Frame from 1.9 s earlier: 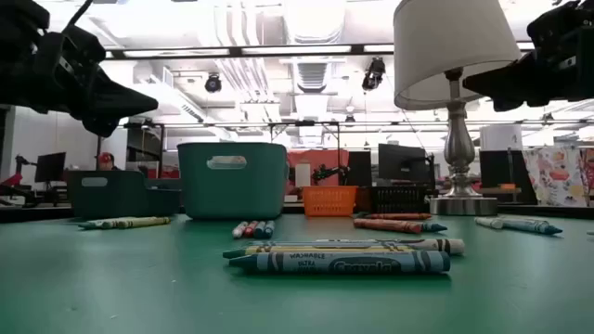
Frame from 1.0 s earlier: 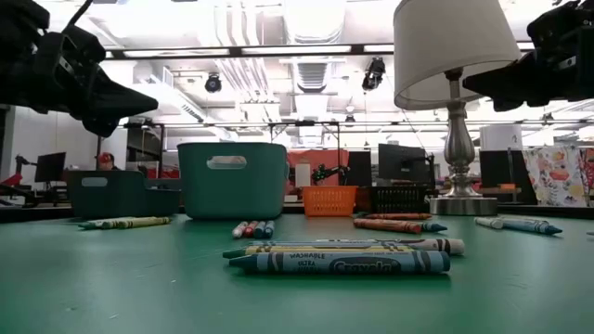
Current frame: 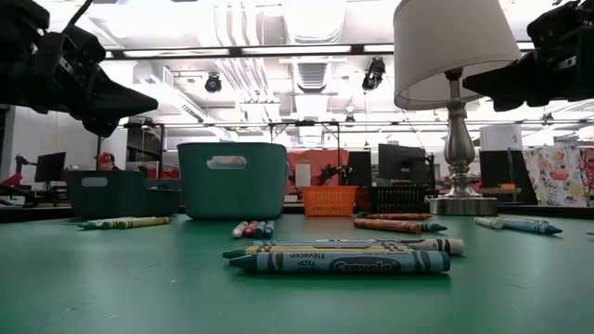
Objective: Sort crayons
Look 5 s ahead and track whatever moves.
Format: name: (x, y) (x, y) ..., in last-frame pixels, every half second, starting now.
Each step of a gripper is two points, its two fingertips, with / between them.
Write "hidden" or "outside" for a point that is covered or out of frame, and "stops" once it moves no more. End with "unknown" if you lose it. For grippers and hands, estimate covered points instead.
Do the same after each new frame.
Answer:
robot's left gripper: (154, 106)/(154, 106) (157, 74)/(157, 74) (143, 6)/(143, 6) outside (147, 7)/(147, 7) (150, 9)/(150, 9) outside outside outside stops
robot's right gripper: (465, 101)/(464, 102) (465, 101)/(464, 102) (457, 63)/(456, 65) (423, 70)/(422, 72) (435, 112)/(435, 114) (421, 100)/(421, 102) (408, 126)/(408, 128) (376, 108)/(377, 110) (321, 105)/(322, 107) (380, 159)/(381, 159) (401, 162)/(402, 162)

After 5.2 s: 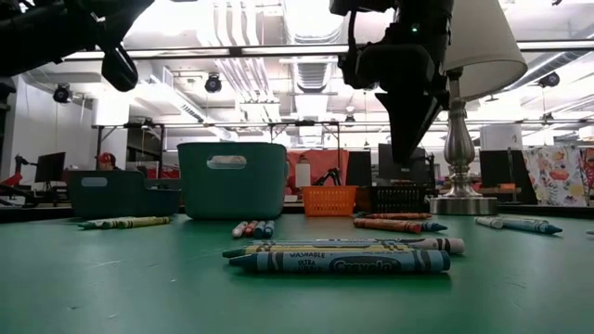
blue crayon: (413, 225) (413, 225) (413, 225) (413, 225) (413, 225) (413, 225) (414, 225) (416, 225) (409, 215) (382, 196) (351, 186)
orange crayon: (387, 225) (387, 225) (387, 225) (387, 225) (387, 225) (386, 225) (386, 225) (370, 227) (368, 227) (375, 226) (378, 226)
robot's right gripper: (402, 163)/(403, 163) (394, 171)/(395, 171) (396, 176)/(402, 175) (398, 206)/(404, 205) (397, 219)/(403, 218) (402, 205)/(408, 205) (397, 220)/(405, 220) (398, 232)/(404, 231) (399, 223)/(400, 223) (352, 170)/(352, 170) (318, 140)/(319, 140)

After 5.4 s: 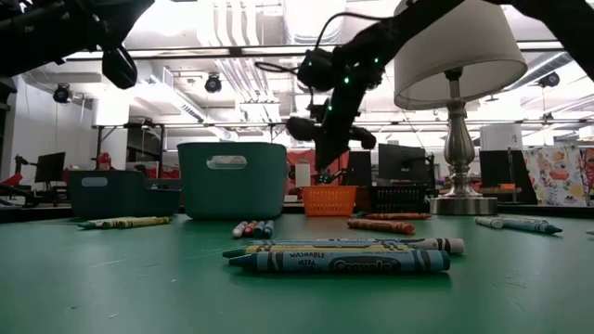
robot's left gripper: outside outside outside outside outside (107, 112)/(107, 112) (99, 134)/(99, 134) (126, 133)/(126, 133) (148, 150)/(148, 150) (150, 168)/(151, 168) (145, 201)/(151, 204)
robot's right gripper: (321, 169)/(321, 169) (324, 176)/(326, 176) (316, 169)/(328, 169) (299, 119)/(309, 121) (322, 84)/(327, 88) (363, 77)/(362, 82) (383, 102)/(379, 104) (407, 111)/(403, 111) (405, 101)/(404, 101) (389, 97)/(394, 94) (390, 101)/(392, 99)

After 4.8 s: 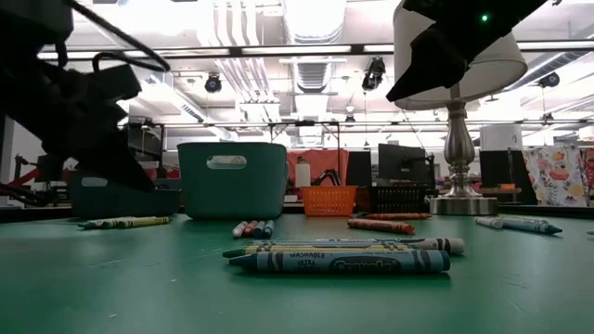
yellow crayon: (144, 222) (144, 222) (146, 222) (153, 222) (162, 223) (168, 222) (180, 222) (199, 163) (217, 105) (222, 126) hidden
robot's left gripper: (146, 189)/(151, 190) (145, 210)/(151, 213) (145, 215)/(152, 218) (154, 218)/(161, 220) (156, 216)/(164, 217) (162, 225)/(168, 226) (166, 225)/(166, 225) (178, 159)/(178, 159) (208, 85)/(208, 85) (224, 127)/(224, 127) (235, 159)/(235, 159)
robot's right gripper: (389, 99)/(392, 96) (390, 101)/(392, 99) (391, 101)/(392, 99) (392, 105)/(394, 103) (392, 105)/(394, 103) (392, 105)/(394, 103) (392, 105)/(394, 103) (382, 92)/(384, 93) (371, 59)/(373, 64) (371, 57)/(372, 62) (368, 69)/(369, 71)

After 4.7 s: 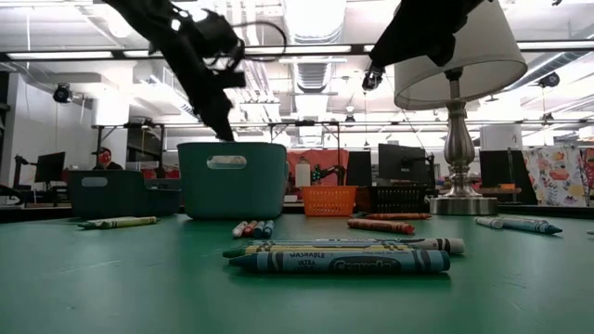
robot's left gripper: (230, 141)/(230, 141) (234, 171)/(235, 171) (231, 182)/(231, 183) (242, 131)/(243, 130) (233, 62)/(233, 60) (208, 50)/(208, 49) (208, 56)/(209, 54) (211, 62)/(211, 59) (211, 59)/(212, 56) (212, 60)/(213, 57) (216, 67)/(216, 65)
robot's right gripper: (372, 60)/(374, 64) (364, 78)/(365, 80) (364, 79)/(366, 82) (362, 78)/(365, 81) (354, 84)/(358, 88) (460, 143)/(466, 146) (482, 148)/(488, 149) (472, 154)/(478, 155) (483, 179)/(493, 180) (518, 174)/(521, 177) outside

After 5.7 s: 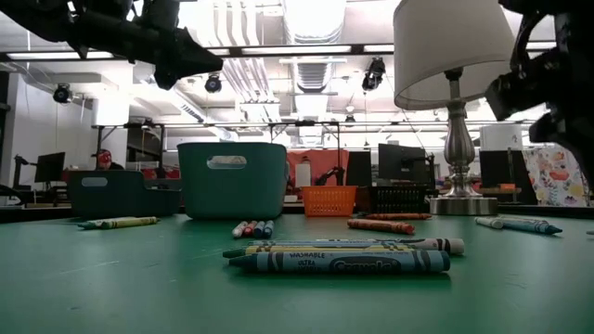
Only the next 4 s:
gray crayon: hidden hidden hidden hidden (525, 152) (425, 148) (386, 160) hidden hidden
robot's left gripper: (220, 66)/(220, 64) (220, 66)/(220, 63) (220, 65)/(220, 63) (220, 65)/(220, 63) (221, 57)/(222, 54) (221, 53)/(222, 50) stops
robot's right gripper: outside outside outside outside (528, 160)/(528, 160) (370, 131)/(370, 131) (372, 146)/(372, 146) (374, 167)/(377, 165) (366, 148)/(371, 146)

